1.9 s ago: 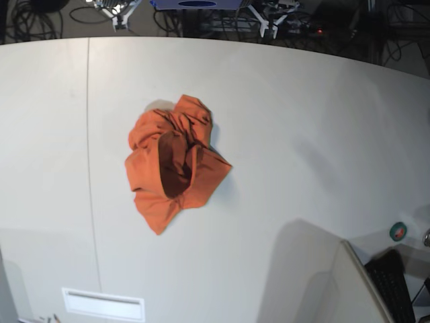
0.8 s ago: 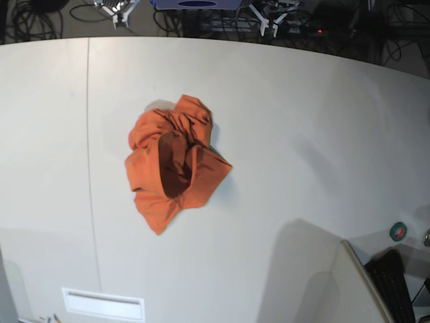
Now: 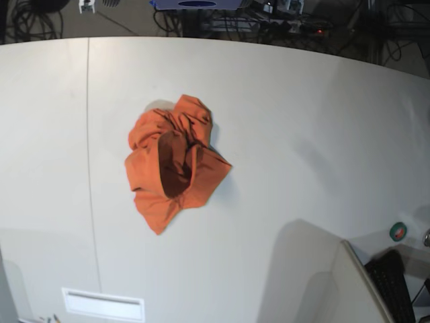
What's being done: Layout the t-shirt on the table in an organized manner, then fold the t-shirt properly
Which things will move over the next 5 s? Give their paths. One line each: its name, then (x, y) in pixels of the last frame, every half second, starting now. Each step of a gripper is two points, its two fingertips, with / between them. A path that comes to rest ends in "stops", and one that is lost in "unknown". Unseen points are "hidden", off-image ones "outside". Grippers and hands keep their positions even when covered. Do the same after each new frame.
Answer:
orange t-shirt: (175, 161) (175, 161) (175, 161) (175, 161) (175, 161) (168, 170) (128, 223) (109, 191) (96, 171) stops
robot's left gripper: outside (295, 20)/(295, 20) (325, 83)/(313, 82) (321, 115)/(309, 115) (304, 123)/(270, 120) (357, 111)/(340, 113) (361, 110)/(345, 113) (358, 115)/(342, 118) (359, 115)/(343, 118) (359, 113)/(343, 116) (357, 104)/(342, 107)
robot's right gripper: outside (67, 35)/(67, 35) (130, 122)/(130, 122) (157, 158)/(130, 160) (164, 180)/(138, 184) (119, 243)/(118, 243) (35, 310)/(33, 310) (38, 183)/(36, 183) (27, 122)/(3, 114) (122, 207)/(84, 211) (134, 215)/(101, 215)

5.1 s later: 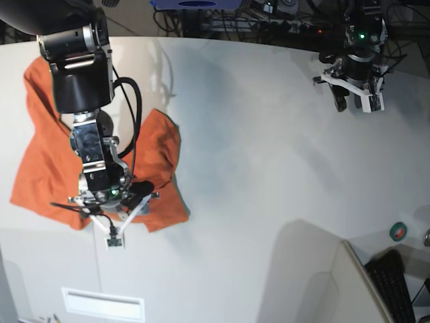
orange t-shirt: (96, 170) (93, 163) (91, 148) (88, 140) (82, 163) (37, 161) (37, 161) (37, 161) (38, 162) (87, 148) (130, 137)
robot's left gripper: (357, 105)/(341, 108) (355, 108)/(340, 111) (356, 116)/(341, 119) (358, 119)/(342, 123) (357, 112)/(342, 115) (348, 97)/(334, 101) (343, 98)/(328, 102) (324, 104)/(308, 106) (313, 105)/(297, 107) (324, 107)/(308, 108) (287, 108)/(253, 103)
robot's right gripper: (131, 215)/(105, 215) (107, 211)/(105, 211) (84, 114)/(82, 114) (104, 105)/(102, 106) (27, 248)/(25, 248) outside (23, 165)/(3, 159) (56, 135)/(47, 134) (63, 125)/(61, 125) (154, 135)/(152, 135) (164, 146)/(139, 155)

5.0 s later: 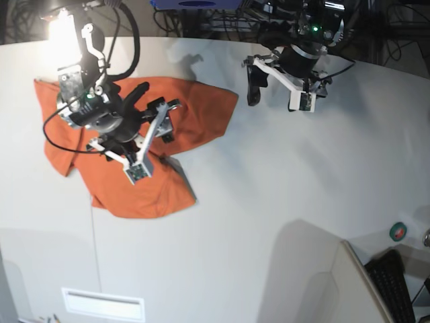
orange t-shirt: (130, 137) (130, 137) (130, 137) (130, 137) (130, 137) (130, 137) (130, 137) (129, 137) (128, 137) (121, 202) (115, 267)
robot's left gripper: (287, 108)/(253, 103) (274, 99)/(244, 103) (243, 96)/(229, 96) (237, 97)/(237, 97) (241, 94)/(241, 94) (241, 92)/(241, 92) (263, 94)/(252, 95) (241, 114)/(216, 114) (226, 113)/(225, 113) (268, 147)/(268, 147) (256, 305)/(256, 305)
robot's right gripper: (164, 146)/(139, 155) (76, 149)/(52, 150) (71, 122)/(49, 122) (90, 126)/(66, 129) (80, 116)/(79, 116) (72, 117)/(72, 118) (60, 124)/(60, 124) (61, 124)/(60, 124) (36, 130)/(35, 130) (16, 153)/(15, 153) outside

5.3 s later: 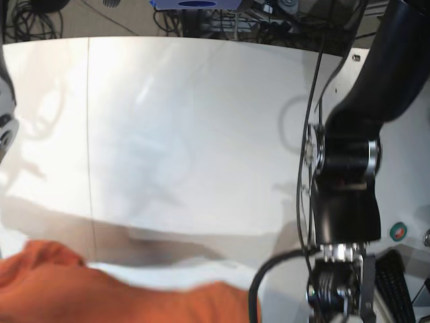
orange t-shirt: (111, 306) (114, 262) (146, 190) (142, 193) (125, 257) (107, 320) (128, 281) (130, 215) (134, 175) (129, 155) (130, 163)
robot's left gripper: outside (237, 300)/(236, 300) (266, 126)/(266, 126) (267, 215)/(266, 215) outside outside (235, 291)/(235, 291) (252, 168)/(252, 168) (269, 117)/(269, 117) (263, 112)/(263, 112) (275, 146)/(275, 146)
robot's right gripper: outside outside (8, 113)/(8, 113) outside outside outside outside (18, 136)/(17, 136) (26, 87)/(26, 87) (11, 80)/(11, 80) (8, 126)/(7, 125)

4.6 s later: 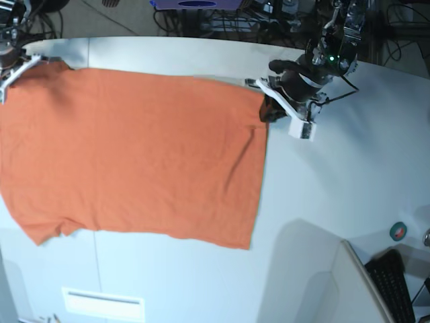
orange t-shirt: (128, 152) (131, 166) (134, 174) (134, 176) (134, 176) (134, 176) (134, 176) (140, 172) (155, 149) (163, 129) (164, 124)
robot's left gripper: (265, 119)/(264, 119) (277, 154)/(276, 154) (279, 167)/(279, 167) (276, 172)/(275, 172) (277, 176)/(277, 176) (293, 184)/(256, 188) (255, 167)/(255, 167) (257, 152)/(257, 152) (281, 119)/(280, 119) (295, 94)/(295, 94) (296, 99)/(296, 99)
robot's right gripper: (9, 87)/(9, 87) (6, 135)/(5, 135) (15, 157)/(14, 157) (24, 167)/(23, 167) (26, 167)/(25, 167) (12, 181)/outside (9, 152)/(9, 152) (22, 138)/(21, 138) (28, 102)/(28, 102) (39, 75)/(39, 75) (33, 83)/(33, 82)

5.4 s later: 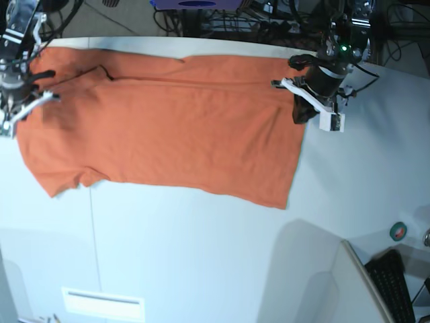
robot's left gripper: (302, 124)/(301, 124) (326, 153)/(326, 153) (336, 155)/(323, 157) (341, 190)/(313, 199) (324, 207)/(295, 213) (293, 216)/(265, 221) (289, 212)/(261, 216) (274, 210)/(273, 210) (275, 211)/(274, 211) (286, 219)/(285, 219) (279, 194)/(277, 194)
robot's right gripper: (18, 129)/(18, 129) (43, 199)/(19, 192) (55, 200)/(32, 192) (46, 194)/(29, 187) (39, 191)/(38, 191) (40, 191)/(39, 191) (39, 191)/(38, 191) (36, 192)/(35, 192) (35, 191)/(34, 191) (30, 199)/(29, 199) (22, 179)/(22, 179)

